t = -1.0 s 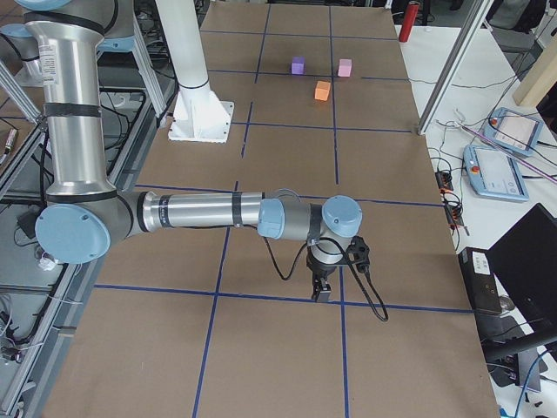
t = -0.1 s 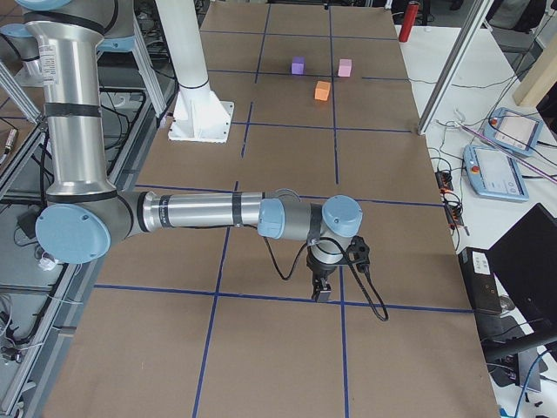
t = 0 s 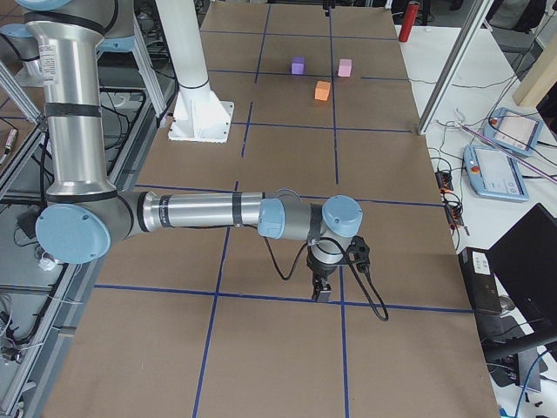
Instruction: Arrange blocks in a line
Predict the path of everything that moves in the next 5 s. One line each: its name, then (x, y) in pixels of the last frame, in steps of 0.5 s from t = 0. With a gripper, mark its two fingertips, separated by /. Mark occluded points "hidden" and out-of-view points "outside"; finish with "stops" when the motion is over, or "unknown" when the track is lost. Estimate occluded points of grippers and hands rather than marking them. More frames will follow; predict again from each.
orange block: (322, 91) (322, 91) (322, 91) (322, 91) (322, 91) (322, 91) (322, 89) (322, 81) (323, 73) (323, 66) (322, 66)
right gripper: (327, 17)/(327, 11) (329, 53)/(330, 47) (326, 73)/(327, 66) (323, 88)/(324, 81) (321, 93)/(322, 86) (320, 96)/(321, 89) (320, 94)/(321, 88) (321, 86)/(322, 80) (322, 78)/(322, 72) (323, 70)/(323, 64) (328, 63)/(328, 58)

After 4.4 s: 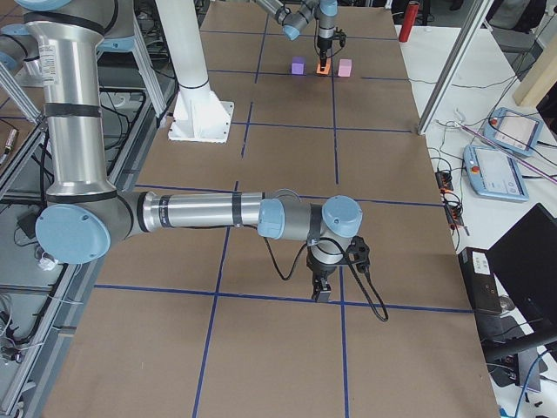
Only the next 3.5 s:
right gripper: (323, 71)/(323, 65) (327, 64)/(327, 59) (331, 58)/(331, 52) (336, 50)/(336, 43) outside outside outside outside

